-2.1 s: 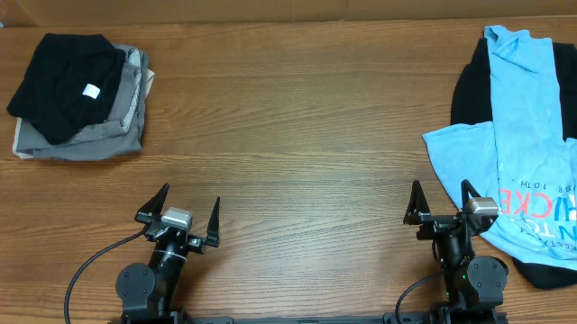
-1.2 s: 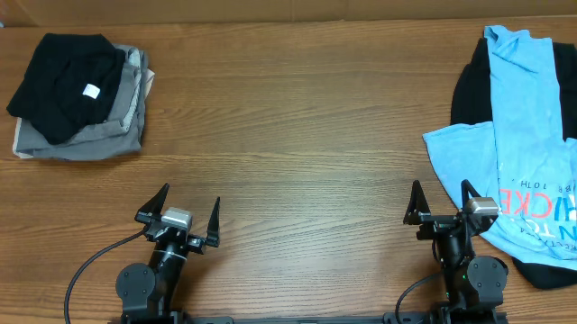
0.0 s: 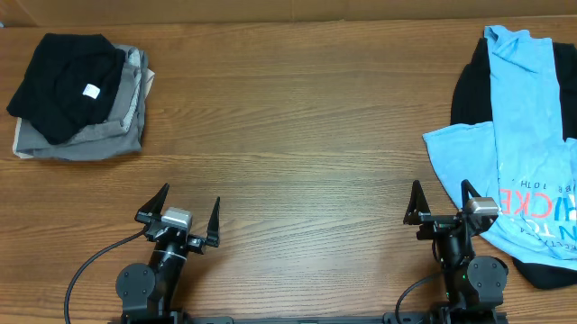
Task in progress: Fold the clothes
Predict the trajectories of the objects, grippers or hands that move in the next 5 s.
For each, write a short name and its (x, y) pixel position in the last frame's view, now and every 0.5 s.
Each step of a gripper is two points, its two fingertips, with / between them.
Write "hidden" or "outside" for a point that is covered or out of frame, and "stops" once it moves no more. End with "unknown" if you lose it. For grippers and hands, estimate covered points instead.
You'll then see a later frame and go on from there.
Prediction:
robot's left gripper: (169, 186)/(217, 197) (169, 186)/(217, 197) (166, 183)/(215, 195) (161, 181)/(211, 192) (155, 182)/(205, 189) (156, 183)/(204, 188) (152, 176)/(201, 179) (143, 124)/(194, 123) (159, 104)/(203, 101) (174, 122)/(213, 117) (174, 118)/(213, 113)
robot's right gripper: (416, 183)/(463, 182) (417, 182)/(463, 182) (421, 178)/(469, 177) (422, 178)/(470, 176) (419, 179)/(467, 175) (424, 178)/(475, 173) (425, 166)/(478, 160) (426, 140)/(480, 137) (408, 126)/(455, 128) (414, 132)/(450, 138) (415, 146)/(440, 152)

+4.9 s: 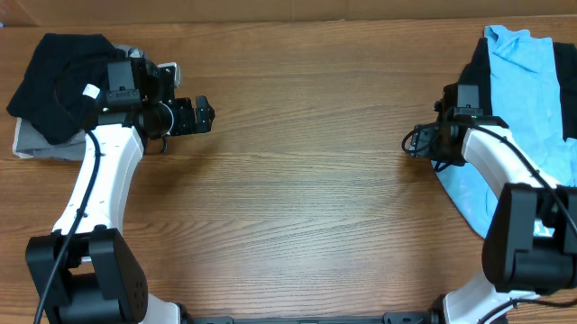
light blue t-shirt: (521, 157) (521, 157) (521, 157) (521, 157) (519, 151) (506, 137) (475, 140) (437, 153) (420, 157) (418, 164) (426, 157)
robot's left gripper: (174, 118)/(213, 113) (174, 118)/(213, 113) (173, 118)/(212, 113) (177, 117)/(207, 113) (169, 92)/(198, 88) (157, 77)/(188, 74) (148, 75)/(184, 70) (135, 77)/(174, 71) (133, 73)/(173, 68) (132, 70)/(173, 65) (163, 50)/(202, 49)
robot's right gripper: (414, 146)/(442, 152) (421, 136)/(441, 141) (423, 145)/(436, 148) (431, 148)/(431, 148) (441, 119)/(441, 119) (383, 81)/(383, 81) (313, 104)/(313, 104) (244, 162)/(244, 162) (224, 229)/(224, 228) (238, 264)/(238, 264) (371, 167)/(371, 167)

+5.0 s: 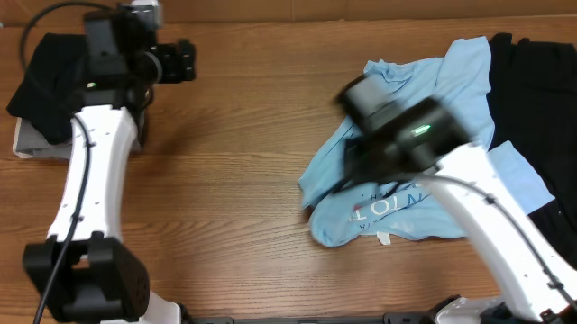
light blue t-shirt: (426, 157) (436, 152) (438, 150) (438, 150) (438, 150) (435, 147) (352, 133) (294, 128) (285, 128) stops
robot's left gripper: (163, 50)/(202, 49) (282, 55)/(315, 67) (320, 74)/(349, 86) (356, 95)/(383, 115) (352, 106)/(367, 114) (343, 107)/(343, 107) (258, 55)/(259, 55) (209, 40)/(210, 40) (208, 36)/(208, 36) stops
robot's right gripper: (371, 167)/(371, 167) (502, 132)/(502, 132) (518, 128)/(518, 129) (516, 131)/(517, 131) (515, 132)/(517, 133) (510, 131)/(511, 131) (503, 130)/(503, 130) (502, 121)/(502, 121) (360, 102)/(383, 105) (299, 113)/(321, 118) (292, 114)/(311, 119)

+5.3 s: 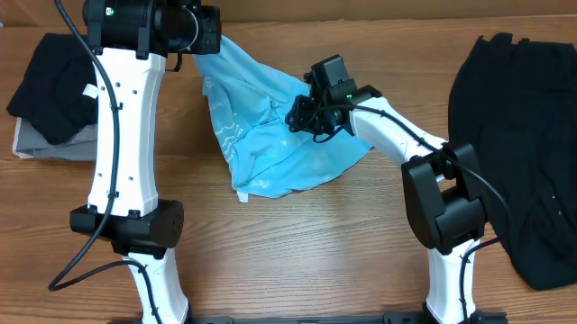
light blue t-shirt: (279, 127) (297, 110) (320, 99) (344, 105) (331, 125) (317, 145) (313, 158) (320, 158) stops
robot's left gripper: (208, 35)/(208, 35) (202, 28)/(203, 28) (195, 2)/(195, 2) (165, 9)/(165, 9) (177, 37)/(177, 37) (232, 67)/(232, 67) (242, 88)/(264, 90) (223, 83)/(250, 87) (255, 84)/(275, 97) (253, 87)/(266, 96) (255, 94)/(255, 94)
robot's right gripper: (287, 120)/(295, 122) (332, 122)/(332, 122) (448, 71)/(448, 71) (565, 129)/(565, 129) (543, 103)/(543, 103) (461, 78)/(461, 78) (457, 99)/(457, 99) (479, 104)/(479, 104) stops

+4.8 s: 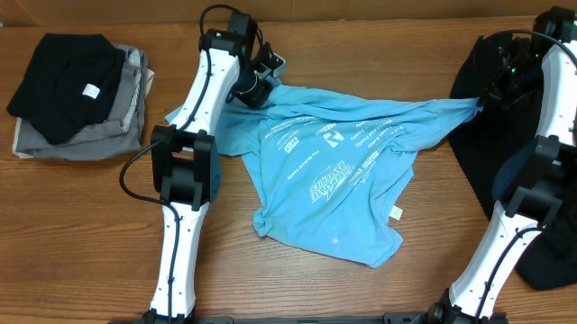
light blue t-shirt: (320, 158) (320, 148) (338, 103) (347, 106) (298, 157) (314, 207) (325, 168) (317, 162) (316, 159) stops
robot's left gripper: (261, 100)/(262, 101) (229, 53)/(230, 54) outside outside (18, 29)/(18, 29) (83, 25)/(84, 25) (180, 51)/(181, 51) (194, 62)/(195, 62) (180, 25)/(221, 24) (187, 67)/(224, 68) (198, 68)/(224, 65)
robot's right gripper: (479, 105)/(479, 105) (478, 102)/(478, 102) (522, 58)/(522, 59) outside outside outside (487, 76)/(487, 76) (421, 83)/(421, 83) (422, 54)/(425, 55) stops

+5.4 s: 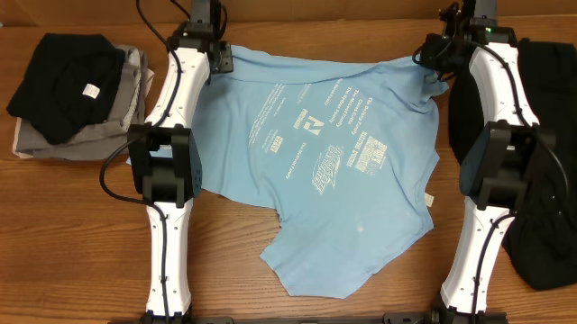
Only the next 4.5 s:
light blue t-shirt: (316, 157) (316, 157) (316, 158) (309, 161) (302, 173) (294, 185) (285, 155) (288, 129) (293, 134) (293, 136)
robot's left gripper: (203, 64)/(223, 61) (206, 70)/(218, 67) (212, 70)/(212, 70) outside outside outside (30, 16)/(30, 16) (126, 35)/(126, 35) (148, 41)/(148, 41) (156, 71)/(156, 70)
robot's right gripper: (422, 58)/(425, 58) (422, 56)/(425, 57) (423, 64)/(423, 64) (482, 43)/(482, 43) outside outside outside (457, 40)/(458, 40) (425, 18)/(425, 18) (422, 46)/(422, 46)

